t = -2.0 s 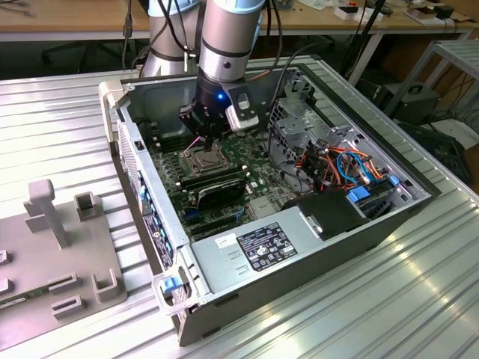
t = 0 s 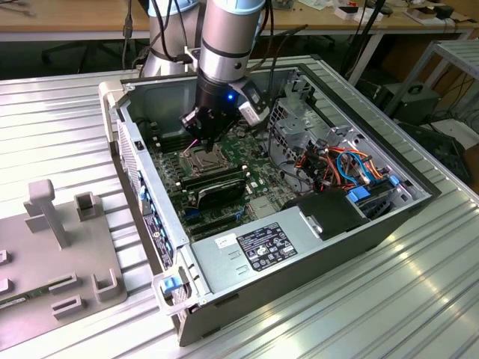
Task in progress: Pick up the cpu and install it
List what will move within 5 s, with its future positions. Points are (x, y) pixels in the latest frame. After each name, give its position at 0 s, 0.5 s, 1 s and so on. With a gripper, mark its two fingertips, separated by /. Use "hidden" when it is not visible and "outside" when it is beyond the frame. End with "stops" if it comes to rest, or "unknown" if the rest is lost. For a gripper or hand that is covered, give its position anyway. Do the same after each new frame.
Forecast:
gripper: (207, 148)/(207, 149) (207, 149)/(207, 149) (207, 149)/(207, 149) (201, 146)/(201, 146) (201, 145)/(200, 145) (198, 143)/(198, 143) (196, 142)/(196, 142) (195, 141)/(195, 141) stops

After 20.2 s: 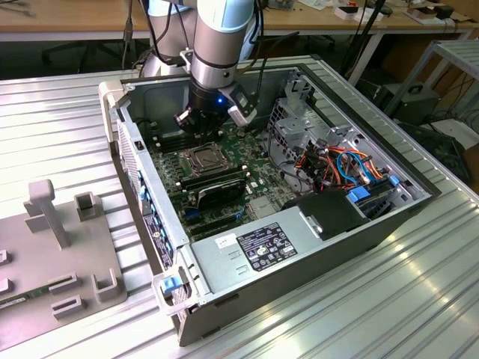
gripper: (201, 141)/(200, 141) (201, 142)/(200, 142) (201, 142)/(200, 142) (201, 142)/(200, 142) (201, 142)/(200, 143) (201, 140)/(201, 140) (201, 138)/(201, 138) (201, 138)/(201, 138) (199, 135)/(198, 135) (196, 134)/(196, 134) (196, 131)/(196, 131)

